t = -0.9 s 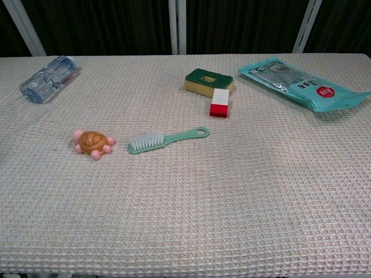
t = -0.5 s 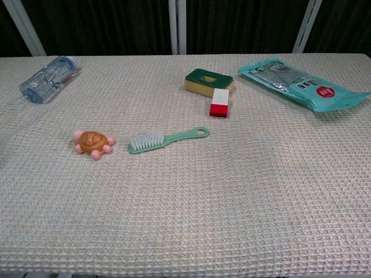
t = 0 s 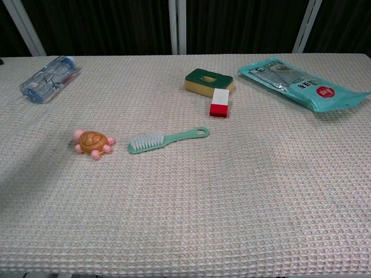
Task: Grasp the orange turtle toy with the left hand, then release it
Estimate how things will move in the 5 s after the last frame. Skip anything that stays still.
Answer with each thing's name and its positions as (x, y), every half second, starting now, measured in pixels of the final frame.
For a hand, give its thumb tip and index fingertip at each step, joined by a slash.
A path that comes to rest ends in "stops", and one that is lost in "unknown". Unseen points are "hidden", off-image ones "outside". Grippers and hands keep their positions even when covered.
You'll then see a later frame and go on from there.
orange turtle toy: (93, 143) (93, 143) (92, 144) (88, 150) (85, 150) (79, 150) (76, 149) (82, 147) (86, 147) (86, 146) (84, 144)
left robot hand: outside (73, 148)/(97, 115) (83, 152)/(101, 129) (90, 154)/(96, 141) (89, 156)/(90, 141) (88, 155)/(76, 142) (86, 155)/(69, 142) (79, 157)/(88, 128) (78, 155)/(100, 124) (84, 152)/(96, 133) (87, 148)/(91, 136)

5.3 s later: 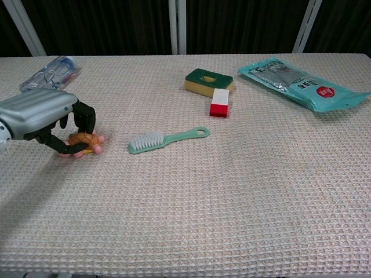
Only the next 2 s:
left robot hand: (87, 145)/(88, 134) (79, 148)/(100, 123) (82, 146)/(83, 135) (70, 143)/(81, 121) (9, 129)/(29, 61)

